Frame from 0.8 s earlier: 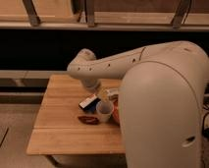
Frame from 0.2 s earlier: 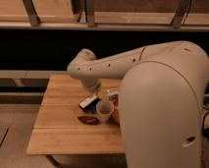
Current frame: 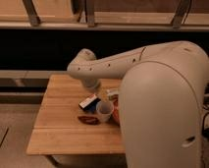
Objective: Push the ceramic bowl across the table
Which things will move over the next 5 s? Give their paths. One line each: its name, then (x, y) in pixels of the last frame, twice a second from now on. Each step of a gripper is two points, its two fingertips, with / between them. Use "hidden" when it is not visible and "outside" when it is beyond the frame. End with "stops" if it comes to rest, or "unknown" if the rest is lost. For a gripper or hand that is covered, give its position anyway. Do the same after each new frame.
robot's right gripper: (104, 103)/(86, 93) (104, 103)/(86, 93) (104, 103)/(86, 93) (100, 99)/(91, 94) (102, 88)/(101, 87) (110, 92)/(109, 91) (111, 94)/(110, 93) (112, 96)/(111, 95) (110, 99)/(109, 98) (110, 101)/(109, 101) (108, 105)/(107, 105)

